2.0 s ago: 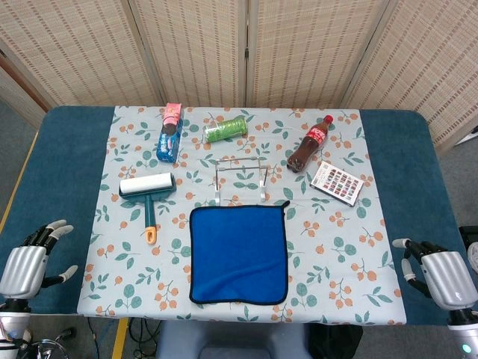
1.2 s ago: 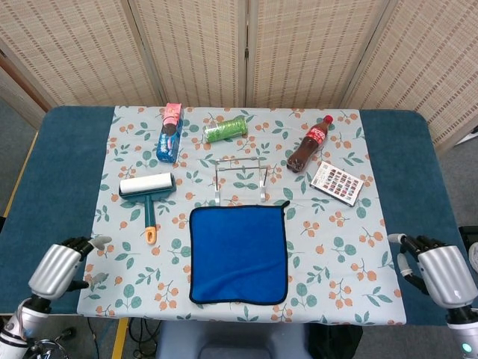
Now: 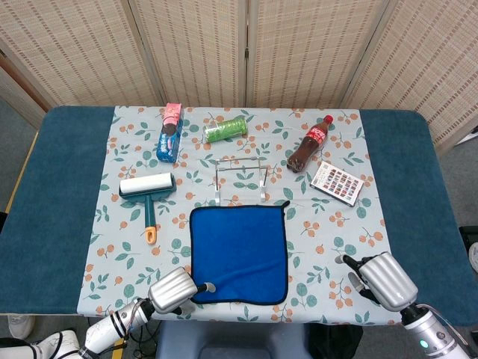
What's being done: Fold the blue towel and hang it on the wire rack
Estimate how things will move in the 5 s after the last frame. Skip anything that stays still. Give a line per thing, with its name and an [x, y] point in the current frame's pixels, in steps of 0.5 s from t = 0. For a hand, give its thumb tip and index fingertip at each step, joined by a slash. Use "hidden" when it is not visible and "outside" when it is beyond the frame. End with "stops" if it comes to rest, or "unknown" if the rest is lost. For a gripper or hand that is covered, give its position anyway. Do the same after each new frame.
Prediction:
left robot hand: [194, 307]/[214, 290] [196, 299]/[211, 289] [197, 298]/[208, 290] [197, 298]/[208, 291] [197, 298]/[208, 291] [197, 298]/[208, 291] [196, 298]/[207, 291] [196, 298]/[206, 292] [196, 298]/[206, 292] [194, 293]/[204, 287] [193, 287]/[202, 282]
right robot hand: [350, 274]/[337, 260] [353, 272]/[340, 259] [349, 274]/[335, 261] [310, 295]/[297, 281] [294, 298]/[286, 289] [286, 298]/[280, 292] [283, 296]/[277, 291] [280, 295]/[274, 290] [278, 295]/[272, 290] [280, 292]/[273, 286] [292, 283]/[288, 278]

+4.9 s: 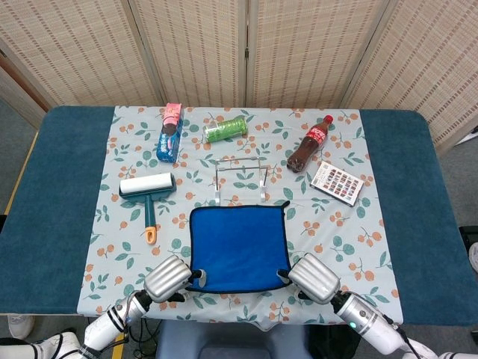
blue towel: [238, 249] [239, 238] [240, 235] [240, 231] [239, 229] [238, 227] stops
left robot hand: [192, 290]/[202, 286] [195, 273]/[204, 268] [211, 250]/[215, 245] [210, 229]/[214, 224] [206, 214]/[209, 208] [201, 211]/[206, 198] [192, 213]/[201, 184] [155, 212]/[159, 178] [106, 230]/[108, 196] [90, 246]/[91, 212] [89, 249]/[90, 214]
right robot hand: [292, 288]/[287, 283] [294, 265]/[294, 260] [288, 248]/[288, 242] [288, 231]/[287, 225] [285, 218]/[284, 212] [282, 214]/[278, 203] [287, 217]/[275, 188] [297, 220]/[288, 195] [309, 232]/[302, 215] [293, 227]/[281, 215] [284, 225]/[272, 215]

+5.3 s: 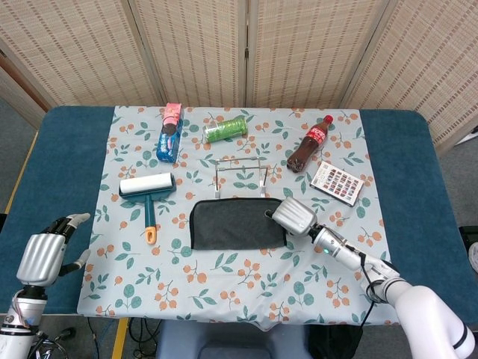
blue towel: [238, 224] [238, 224] [238, 224] [238, 224] [261, 217] [273, 194] [258, 181] [245, 173] [243, 168] [242, 166] [240, 172]
left robot hand: [89, 251]/[89, 215] [87, 252]/[88, 217] [85, 253]/[85, 218] [81, 252]/[80, 216] [79, 253]/[77, 217] [75, 255]/[72, 218] [70, 257]/[66, 220] [67, 259]/[63, 222] [64, 260]/[61, 224] [62, 262]/[58, 226] [60, 264]/[56, 226]
right robot hand: [279, 224]/[267, 215] [276, 223]/[264, 215] [273, 222]/[263, 215] [272, 220]/[261, 213] [282, 204]/[273, 197] [280, 185]/[273, 177] [264, 166]/[256, 157] [253, 149]/[244, 140] [249, 139]/[240, 129] [244, 133]/[235, 121] [239, 128]/[227, 106]

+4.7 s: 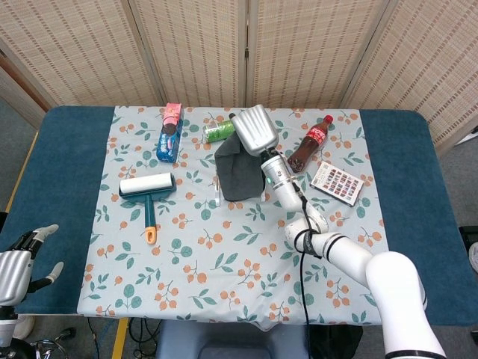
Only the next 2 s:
blue towel: [240, 165] [240, 177] [240, 183] stops
left robot hand: [61, 263]/[58, 227] [60, 264]/[55, 226] [60, 263]/[55, 225] [60, 256]/[56, 218] [55, 251]/[51, 215]
right robot hand: [240, 130]/[232, 118] [239, 126]/[225, 99] [243, 123]/[226, 87] [285, 150]/[277, 133] [365, 196]/[364, 182]

